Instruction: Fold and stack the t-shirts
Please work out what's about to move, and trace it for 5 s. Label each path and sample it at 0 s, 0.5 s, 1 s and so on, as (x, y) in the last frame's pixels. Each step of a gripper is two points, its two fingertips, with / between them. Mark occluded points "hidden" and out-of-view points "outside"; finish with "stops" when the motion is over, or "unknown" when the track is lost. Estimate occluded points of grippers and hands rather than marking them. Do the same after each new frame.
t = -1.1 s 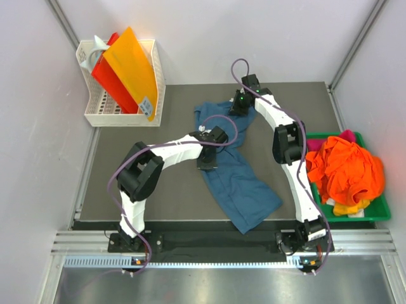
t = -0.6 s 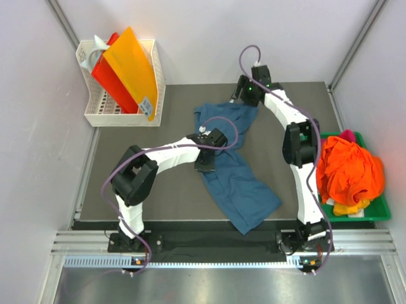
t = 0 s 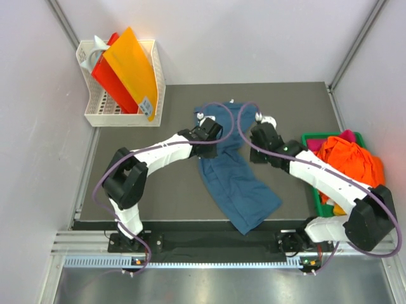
blue t-shirt: (232, 165) (232, 165) (232, 165) (231, 166) (228, 167) (228, 167) (227, 167) (227, 167) (225, 168) (222, 169) (219, 171)
robot's left gripper: (213, 156)/(213, 156) (229, 187)/(229, 187) (229, 203)/(229, 203) (217, 205)/(217, 205) (186, 205)/(186, 205) (191, 182)/(191, 182) (213, 194)/(215, 195) (211, 202)/(213, 202) (208, 202)/(209, 202) (183, 209)/(185, 209) (173, 210)/(174, 210)
robot's right gripper: (252, 155)/(252, 155) (254, 183)/(254, 183) (253, 182)/(255, 182) (252, 180)/(255, 181) (251, 179)/(254, 179) (249, 171)/(253, 171) (251, 169)/(256, 169) (251, 167)/(257, 167) (253, 167)/(259, 167) (254, 167)/(260, 168) (248, 155)/(254, 155)

